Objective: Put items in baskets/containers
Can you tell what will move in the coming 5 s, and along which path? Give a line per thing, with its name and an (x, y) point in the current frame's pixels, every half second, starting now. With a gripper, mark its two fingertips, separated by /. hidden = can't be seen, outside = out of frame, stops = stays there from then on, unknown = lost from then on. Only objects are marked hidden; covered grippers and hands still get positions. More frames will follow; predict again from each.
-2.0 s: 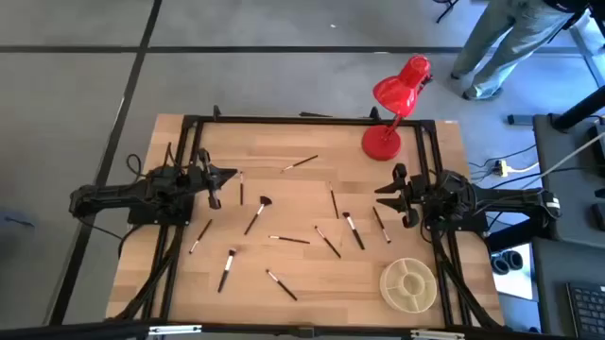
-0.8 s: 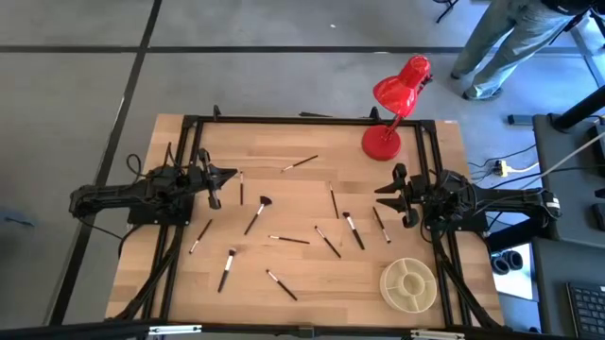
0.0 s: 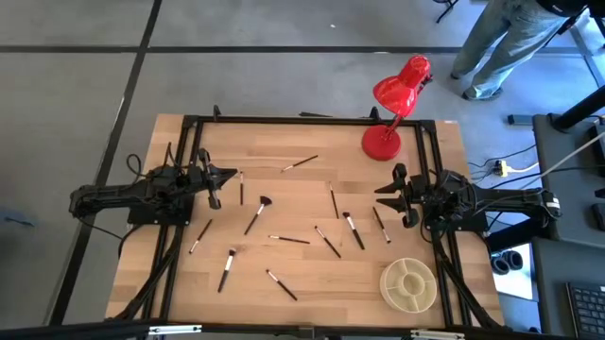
thin long makeup brush: (300, 163) (300, 163) (300, 163) (300, 163) (300, 163) (300, 163) (300, 163) (298, 161) hidden hidden (405, 271)
robot's left gripper: (237, 171)/(237, 171) (237, 171)/(237, 171) (236, 168)/(236, 169) (224, 148)/(224, 148) (225, 148)/(225, 149) (224, 147)/(224, 147) (223, 146)/(223, 146) (222, 145)/(222, 145) (219, 142)/(219, 142) (205, 140)/(205, 140) (196, 135)/(196, 135)
robot's right gripper: (374, 202)/(372, 194) (376, 199)/(374, 191) (380, 157)/(383, 153) (325, 163)/(329, 156) (290, 165)/(292, 158) (280, 174)/(279, 167) (282, 173)/(281, 169) (276, 166)/(276, 166) (293, 175)/(293, 174) (351, 222)/(351, 222) (393, 263)/(393, 263)

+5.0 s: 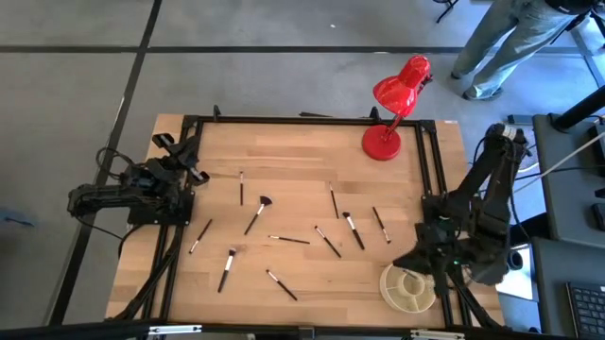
thin long makeup brush: (405, 271) (403, 276) (407, 282) (407, 284) (407, 285) (407, 285) (407, 285) (407, 285) (407, 285) (407, 285) hidden
slim black makeup brush: (381, 225) (381, 225) (381, 225) (381, 225) (381, 225) (381, 225) hidden hidden (406, 263) (412, 268) hidden
robot's left gripper: (196, 135)/(196, 135) (209, 135)/(209, 135) (216, 137)/(216, 138) (218, 138)/(218, 138) (224, 137)/(224, 137) (230, 136)/(230, 136) (230, 136)/(230, 136) (229, 137)/(229, 137) stops
robot's right gripper: (393, 263)/(393, 263) (393, 270)/(393, 270) (387, 260)/(387, 254) (392, 209)/(397, 207) (388, 236)/(394, 232) (384, 247)/(391, 241) (389, 244)/(391, 242) (408, 221)/(408, 221) (420, 260)/(420, 260) (463, 290)/(463, 290) (459, 295)/(459, 295)

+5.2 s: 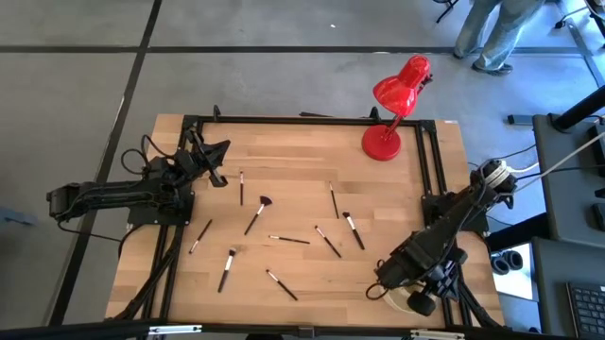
thick makeup brush: (354, 230) (354, 230) (354, 230) (354, 230) (354, 230) (354, 230) (362, 237) (384, 259) (399, 275) (397, 280) (405, 284)
robot's right gripper: (457, 301)/(457, 301) (456, 304)/(457, 302) (396, 269)/(397, 267) (345, 220)/(350, 215) (342, 213)/(350, 207) (346, 218)/(348, 215) (346, 221)/(346, 221) (387, 252)/(387, 251) (389, 271)/(389, 269) (391, 271)/(393, 259) (354, 211)/(364, 203)

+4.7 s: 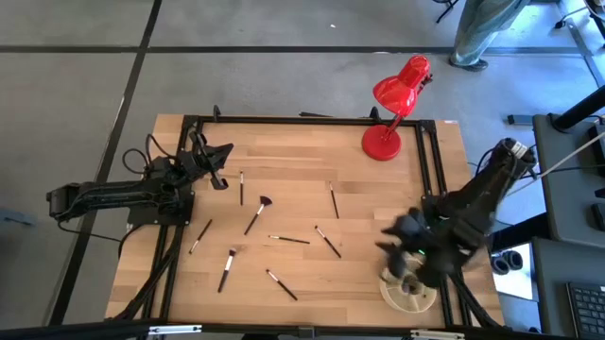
thick makeup brush: (398, 281) (410, 285) (410, 285) (410, 285) (410, 285) (410, 285) (410, 285) (410, 285) hidden (410, 285) (411, 286)
fine-tipped makeup brush: (334, 199) (334, 199) (334, 199) (334, 199) (338, 199) (354, 212) (381, 251) (396, 276) (399, 281) stops
robot's right gripper: (374, 242)/(380, 231) (340, 192)/(350, 186) (330, 182)/(336, 178) (326, 181)/(331, 178) (328, 183)/(329, 182) (336, 195)/(336, 195) (375, 255)/(375, 255) (386, 272)/(386, 272) (383, 276)/(384, 268) (377, 257)/(380, 250) (375, 263)/(378, 258)

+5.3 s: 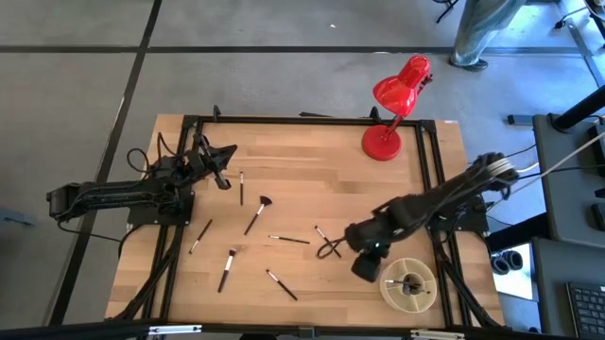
slim black makeup brush: (328, 242) (328, 242) (328, 242) (328, 242) (328, 242) (328, 241) (348, 245) (387, 265) (409, 280) stops
robot's right gripper: (365, 271)/(368, 265) (389, 286)/(393, 280) (362, 260)/(365, 253) (315, 227)/(319, 222) (314, 228)/(317, 223) (315, 234)/(317, 231) (322, 236)/(322, 236) (378, 253)/(378, 253) (396, 274)/(396, 272) (374, 254)/(379, 245) (293, 244)/(295, 234)

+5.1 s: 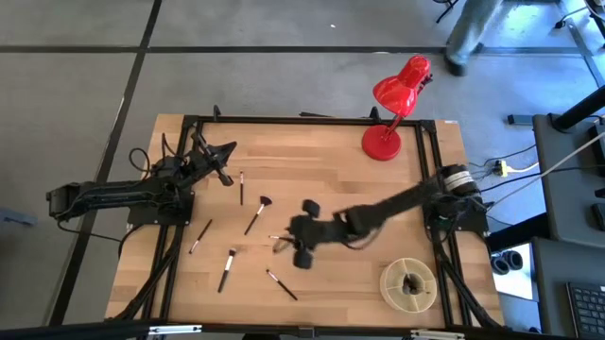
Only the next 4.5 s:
small eyeshadow brush: (241, 188) (241, 188) (241, 188) (241, 188) (244, 186) (260, 186) (286, 196) (291, 203) stops
robot's left gripper: (237, 143)/(237, 143) (241, 146)/(241, 147) (241, 162)/(247, 165) (241, 172)/(247, 175) (242, 174)/(242, 174) (276, 166)/(276, 167) (293, 185)/(293, 186) (299, 188)/(299, 188) (301, 196)/(301, 197) (301, 196)/(301, 196)
robot's right gripper: (284, 239)/(286, 229) (276, 204)/(280, 197) (320, 193)/(324, 186) (342, 191)/(347, 184) (342, 190)/(347, 184) (310, 210)/(313, 204) (294, 218)/(295, 208) (293, 207)/(295, 197) (293, 206)/(294, 198) (293, 205)/(293, 204)

